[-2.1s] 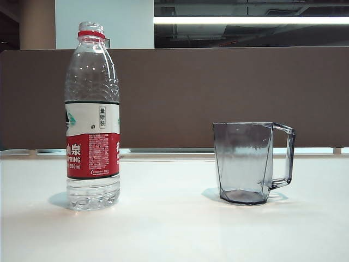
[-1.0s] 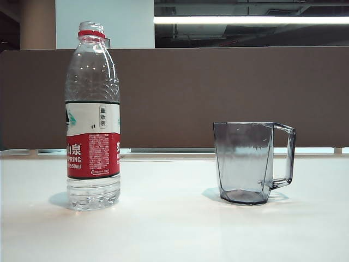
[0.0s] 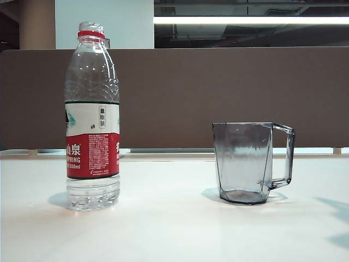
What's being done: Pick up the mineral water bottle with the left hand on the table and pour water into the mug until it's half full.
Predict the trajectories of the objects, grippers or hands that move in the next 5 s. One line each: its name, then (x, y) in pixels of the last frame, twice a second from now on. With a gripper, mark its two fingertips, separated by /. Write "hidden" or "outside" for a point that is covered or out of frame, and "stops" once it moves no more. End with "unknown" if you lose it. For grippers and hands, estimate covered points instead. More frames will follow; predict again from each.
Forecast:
robot's left gripper: (8, 2)/(10, 1) (19, 11)/(21, 9) (28, 34)/(45, 13) (27, 100)/(53, 78) (29, 107)/(55, 90) (42, 121)/(71, 104) (74, 133)/(102, 120) (88, 137)/(116, 126) (96, 139)/(125, 129) (100, 134)/(128, 123) (101, 133)/(127, 123)
robot's right gripper: outside outside outside (315, 11)/(315, 11) (317, 17)/(317, 17) stops

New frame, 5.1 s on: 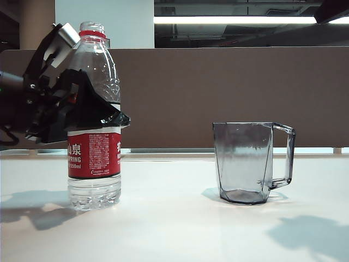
clear water bottle with red label: (94, 121) (93, 121) (100, 117) (124, 101) (141, 96) (144, 110) (164, 112) (172, 112) (173, 108) (179, 115) (176, 115)
robot's left gripper: (101, 133)/(127, 123) (105, 131)/(122, 124) (106, 129)/(124, 121) (122, 114)/(143, 110) (142, 102)/(164, 107) (141, 118)/(161, 128) (171, 117)/(188, 133) (166, 116)/(179, 137) (168, 106)/(178, 129) (175, 111)/(184, 135) (174, 111)/(177, 137)

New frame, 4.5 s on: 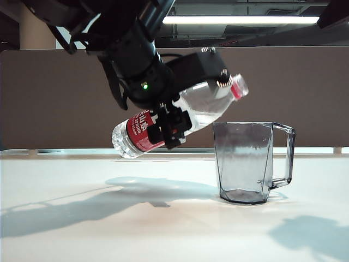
clear water bottle with red label: (179, 117) (175, 115) (174, 111) (174, 109) (174, 108) stops
robot's left gripper: (175, 113)/(183, 137) (174, 110)/(176, 137) (172, 106)/(171, 134) (174, 100)/(173, 128) (174, 100)/(172, 127) (173, 100)/(171, 127) (173, 99)/(170, 127) (173, 99)/(170, 127) (173, 99)/(170, 127) (173, 99)/(170, 127) (169, 98)/(175, 124)

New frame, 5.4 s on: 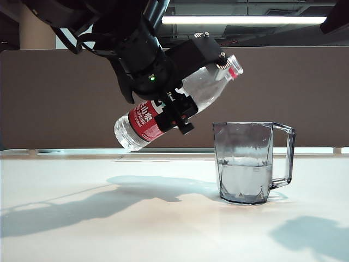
clear water bottle with red label: (177, 104) (160, 88) (147, 80) (139, 86) (115, 97) (87, 104) (93, 111) (99, 120) stops
robot's left gripper: (172, 101)/(185, 123) (158, 92)/(179, 103) (147, 91)/(169, 91) (143, 99)/(163, 97) (117, 103)/(139, 98) (90, 115)/(112, 110) (98, 120)/(119, 114) (104, 131)/(127, 124) (102, 136)/(133, 126) (96, 129)/(127, 121) (90, 130)/(121, 122)

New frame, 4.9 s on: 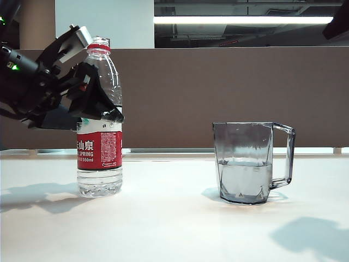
robot's left gripper: (90, 129)/(121, 121) (84, 126)/(115, 119) (58, 110)/(91, 101) (56, 67)/(58, 67) (40, 58)/(42, 57) (4, 29)/(6, 28) outside outside outside stops
robot's right gripper: (327, 33)/(327, 33) (327, 33)/(327, 33) (327, 33)/(327, 33) (327, 33)/(327, 33) (327, 33)/(327, 33) (327, 33)/(327, 33) (327, 33)/(327, 33) (327, 34)/(327, 34) (327, 33)/(327, 33) (332, 44)/(332, 44) outside

